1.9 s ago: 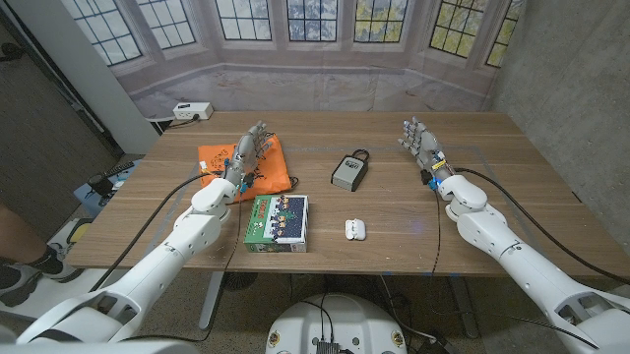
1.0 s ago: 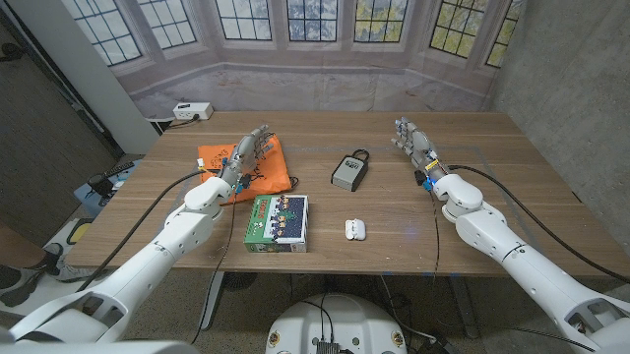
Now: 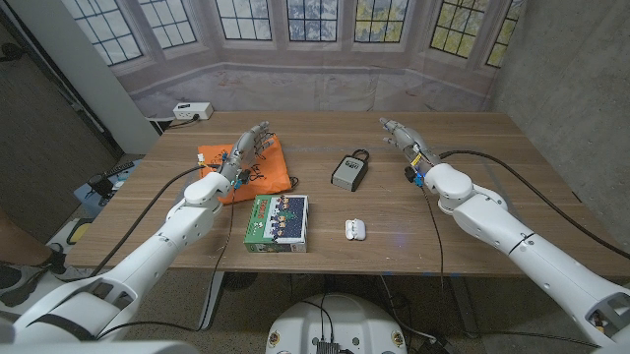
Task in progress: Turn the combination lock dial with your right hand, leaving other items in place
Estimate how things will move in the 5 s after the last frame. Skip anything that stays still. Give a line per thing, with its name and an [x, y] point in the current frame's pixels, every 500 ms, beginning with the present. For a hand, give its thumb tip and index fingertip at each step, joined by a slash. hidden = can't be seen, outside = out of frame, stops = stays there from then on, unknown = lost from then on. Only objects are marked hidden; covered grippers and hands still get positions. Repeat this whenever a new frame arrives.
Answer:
right robot hand: [384, 140]/[381, 120] [380, 139]/[370, 123] [375, 138]/[361, 127] [366, 137]/[356, 130] [356, 139]/[355, 130] [346, 141]/[354, 130] [339, 143]/[351, 131] [335, 144]/[349, 131] [327, 147]/[345, 131] [325, 150]/[344, 133] [325, 152]/[343, 136]

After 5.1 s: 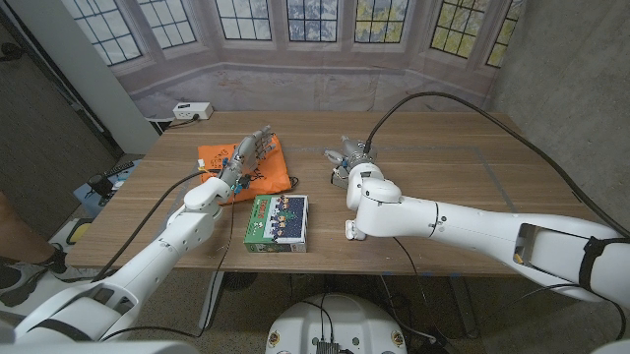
right robot hand: [325, 152]/[343, 137] [325, 153]/[344, 140] [327, 156]/[345, 144] [329, 161]/[348, 149] [330, 163]/[348, 151] [329, 164]/[348, 153] stops

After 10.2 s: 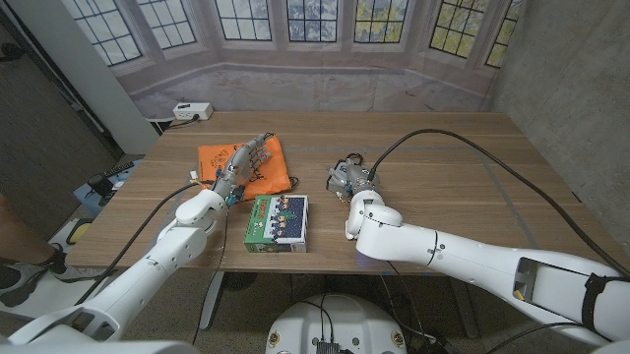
robot's right hand: [338, 168] [338, 171] [337, 174] [335, 182] [335, 178] [334, 174] [334, 171] [334, 170] [335, 171] [335, 174] [334, 176]

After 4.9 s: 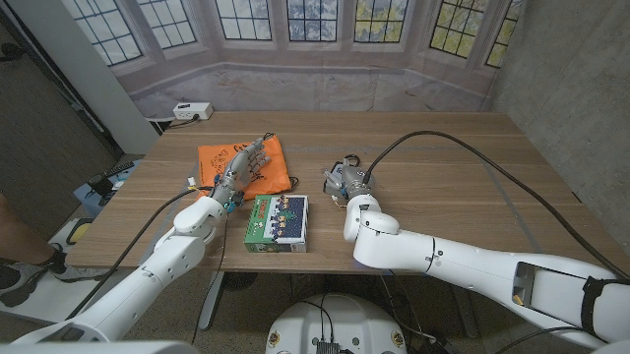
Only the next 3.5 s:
robot's right hand: [334, 176] [333, 177] [334, 179] [335, 181] [333, 182] [331, 176] [330, 170] [330, 159]

